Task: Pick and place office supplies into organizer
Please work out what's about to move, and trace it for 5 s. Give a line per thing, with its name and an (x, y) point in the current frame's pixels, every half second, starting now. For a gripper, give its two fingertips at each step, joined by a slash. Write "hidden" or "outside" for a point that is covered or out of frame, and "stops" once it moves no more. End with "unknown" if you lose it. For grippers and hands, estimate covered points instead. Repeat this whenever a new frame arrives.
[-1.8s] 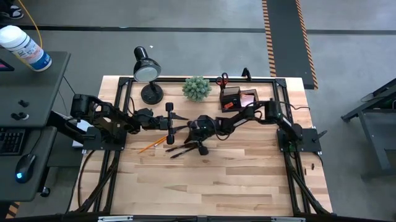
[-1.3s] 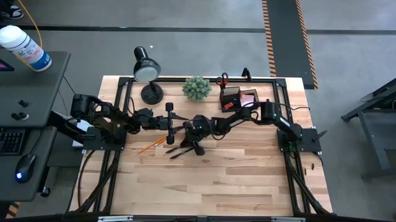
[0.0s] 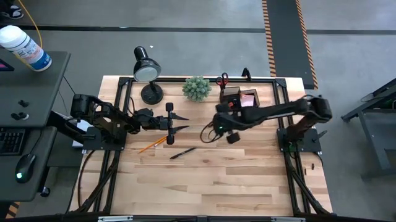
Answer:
black pen: (222, 125) hidden hidden hidden hidden hidden (223, 90) stops
robot's right gripper: (219, 124)/(219, 123) (232, 99)/(232, 98) (239, 85)/(239, 84) (238, 89)/(237, 88) (238, 91)/(235, 88) (236, 92)/(233, 88) (221, 134)/(219, 130) (206, 149)/(203, 145) (210, 146)/(208, 141) (203, 148)/(202, 143) (194, 151)/(192, 147)

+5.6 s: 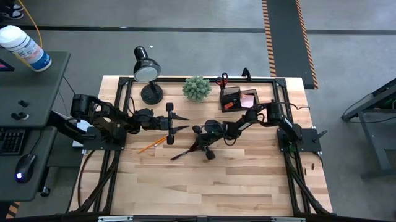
black pen: (183, 154) (189, 149) (201, 135) (221, 109) (228, 96) (228, 94) (226, 93) (225, 92) stops
robot's right gripper: (191, 152)/(190, 151) (192, 151)/(191, 150) (205, 137)/(205, 136) (229, 107)/(229, 106) (238, 95)/(238, 94) (243, 93)/(242, 92) (240, 93)/(239, 92) (238, 92)/(235, 90) (225, 106)/(223, 103) (207, 133)/(205, 128) (198, 138)/(196, 134)

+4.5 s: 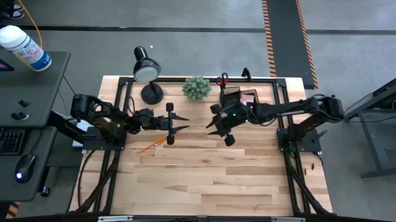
orange pencil: (153, 145) (153, 145) (153, 145) (153, 145) (153, 145) (153, 145) (153, 145) (153, 145) (155, 142) (149, 112) (147, 105)
robot's left gripper: (190, 121)/(190, 126) (190, 122)/(190, 127) (188, 114)/(189, 119) (184, 116)/(185, 121) (177, 122)/(179, 127) (172, 131)/(173, 136) (169, 132)/(170, 137) stops
robot's right gripper: (207, 133)/(205, 128) (198, 138)/(196, 134) (197, 134)/(195, 129) (197, 133)/(195, 129) (196, 130)/(195, 126) (189, 132)/(187, 128) (180, 131)/(179, 127) (182, 129)/(181, 125) (184, 129)/(183, 128) (186, 133)/(186, 133) (190, 137)/(190, 137)

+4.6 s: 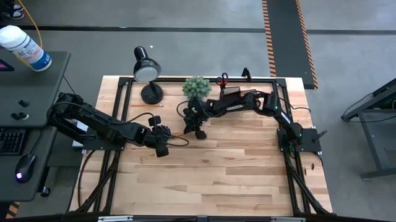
robot's left gripper: (169, 132)/(170, 136) (169, 132)/(170, 136) (169, 132)/(170, 136) (162, 128)/(163, 132) (156, 133)/(158, 137) (156, 135)/(158, 139) stops
robot's right gripper: (187, 135)/(187, 135) (193, 137)/(193, 137) (198, 135)/(198, 135) (200, 133)/(200, 133) (203, 137)/(203, 137) stops

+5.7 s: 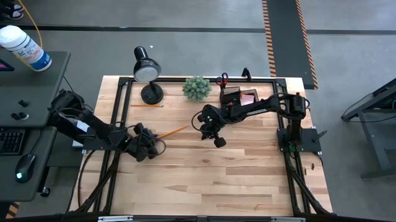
orange pencil: (173, 133) (176, 132) (196, 136) (215, 139) (231, 145) (236, 155) (238, 158) stops
robot's left gripper: (158, 136)/(159, 138) (165, 137)/(165, 137) (173, 136)/(173, 136) (188, 125)/(188, 125) (197, 123)/(197, 123) (207, 144)/(207, 144) (214, 158)/(214, 163) (220, 158)/(221, 169) stops
robot's right gripper: (201, 140)/(201, 140) (207, 144)/(207, 144) (222, 147)/(222, 147) (236, 135)/(236, 135) (244, 137)/(244, 137) (252, 143)/(252, 143) (251, 159)/(251, 159) (251, 163)/(251, 163) stops

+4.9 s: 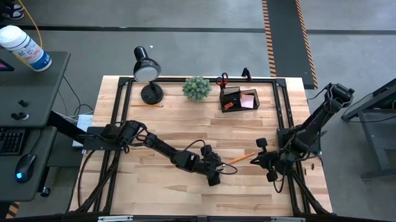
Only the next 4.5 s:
orange pencil: (239, 159) (239, 159) (246, 165) (249, 172) (248, 175) (246, 179) hidden hidden hidden hidden
robot's left gripper: (221, 160)/(224, 169) (223, 161)/(224, 168) (228, 167)/(229, 174) (228, 167)/(229, 174) (228, 167)/(228, 174) (224, 166)/(224, 173) stops
robot's right gripper: (250, 163)/(250, 163) (250, 163)/(250, 163) (250, 164)/(250, 164) (255, 172)/(255, 172) (251, 179)/(249, 176) (245, 183)/(242, 180) (243, 185)/(240, 182) (242, 186)/(241, 184) stops

